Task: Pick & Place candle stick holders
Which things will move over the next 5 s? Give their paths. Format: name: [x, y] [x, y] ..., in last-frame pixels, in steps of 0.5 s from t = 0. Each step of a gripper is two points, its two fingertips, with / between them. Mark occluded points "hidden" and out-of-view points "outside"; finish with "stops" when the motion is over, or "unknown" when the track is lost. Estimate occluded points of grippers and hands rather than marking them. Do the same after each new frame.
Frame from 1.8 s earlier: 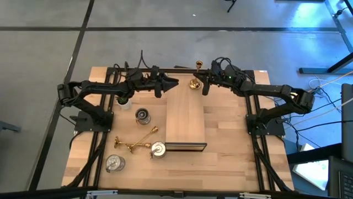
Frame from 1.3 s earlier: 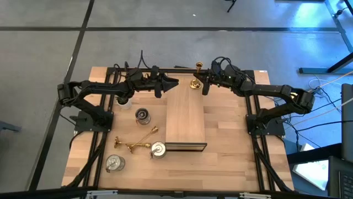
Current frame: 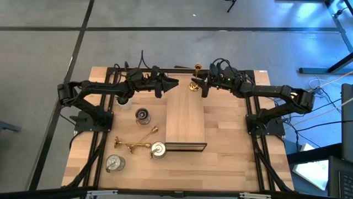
robot's left gripper: [179, 81]/[179, 84] [179, 81]/[179, 84] [180, 84]/[179, 87] [182, 94]/[181, 97] [174, 98]/[168, 101] [154, 112]/[144, 115] [166, 129]/[163, 132] [138, 114]/[141, 120] [140, 112]/[146, 122] [142, 112]/[146, 123] [143, 114]/[147, 126]
robot's right gripper: [191, 78]/[193, 74] [195, 79]/[197, 74] [203, 87]/[205, 82] [212, 96]/[211, 92] [214, 91]/[212, 89] [214, 99]/[211, 96] [204, 118]/[202, 113] [202, 123]/[200, 118] stops

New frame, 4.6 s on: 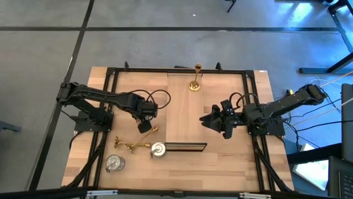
robot's left gripper: [142, 113]/[146, 124] [143, 116]/[147, 127] [145, 117]/[147, 129] [142, 106]/[147, 119] [140, 105]/[148, 116] [141, 108]/[148, 120] [142, 108]/[148, 119] [145, 106]/[152, 117] [144, 110]/[151, 122] [144, 111]/[150, 123] [140, 113]/[146, 125]

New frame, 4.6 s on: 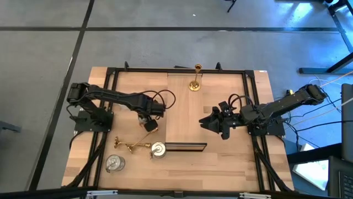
glass jar candle holder: [145, 119] [145, 119] [146, 119] [146, 119] [145, 120] [148, 112] [156, 105] [164, 100] [173, 94] [175, 92] [176, 91]
robot's left gripper: [144, 111]/[150, 123] [142, 113]/[148, 125] [143, 112]/[149, 124] [145, 115]/[149, 128] [143, 119]/[147, 130] [143, 109]/[148, 120] [161, 95]/[165, 107] [174, 92]/[176, 105] [172, 91]/[176, 103] [172, 89]/[176, 102] [172, 86]/[176, 99]
robot's right gripper: [200, 126]/[199, 121] [200, 126]/[199, 122] [200, 126]/[199, 121] [200, 125]/[199, 121] [200, 125]/[199, 121] [200, 125]/[199, 121] [200, 124]/[199, 120] [207, 132]/[203, 128] [210, 137]/[205, 132] stops

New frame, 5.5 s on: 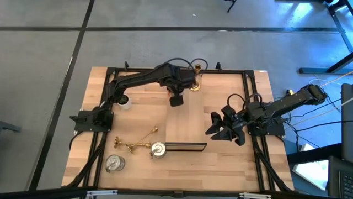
robot's left gripper: [175, 83]/[178, 97] [176, 86]/[178, 99] [174, 86]/[177, 99] [175, 83]/[178, 97] [175, 81]/[178, 95] [175, 81]/[178, 95] [176, 80]/[179, 94] [172, 77]/[176, 92] [167, 89]/[172, 103] [166, 96]/[167, 99] [173, 92]/[173, 92]

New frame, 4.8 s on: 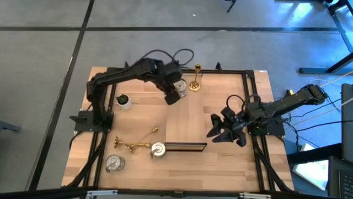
glass jar candle holder: [180, 88] [180, 88] [180, 88] [180, 85] [180, 82] stops
robot's left gripper: [173, 91]/[173, 91] [181, 98]/[181, 98] [181, 93]/[181, 93] [179, 89]/[179, 89] [180, 89]/[180, 89] [178, 87]/[178, 87] [171, 84]/[171, 84] [173, 62]/[173, 62] [181, 65]/[181, 65] [183, 70]/[183, 70] [177, 52]/[177, 52]
robot's right gripper: [212, 141]/[207, 137] [211, 140]/[206, 136] [211, 139]/[206, 135] [211, 140]/[206, 135] [212, 140]/[206, 136] [212, 141]/[207, 136] [211, 139]/[206, 135] [212, 124]/[206, 120] [209, 115]/[204, 110] stops

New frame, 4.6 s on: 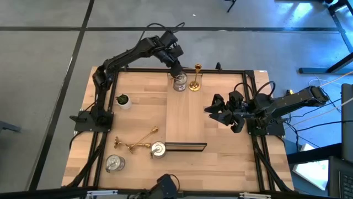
robot's left gripper: [183, 70]/[183, 70] [175, 53]/[175, 53] [159, 91]/[159, 91] [162, 109]/[162, 109] [165, 124]/[165, 124] [142, 137]/[142, 137] [136, 138]/[136, 138] [141, 135]/[143, 137] [140, 137]/[144, 141] [139, 139]/[143, 142] [142, 139]/[142, 140]
robot's right gripper: [209, 115]/[205, 110] [208, 114]/[204, 109] [208, 112]/[205, 108] [208, 121]/[203, 117] [208, 127]/[204, 123] [215, 128]/[209, 124] [216, 126]/[211, 122] [216, 126]/[211, 122] [216, 128]/[211, 124] stops

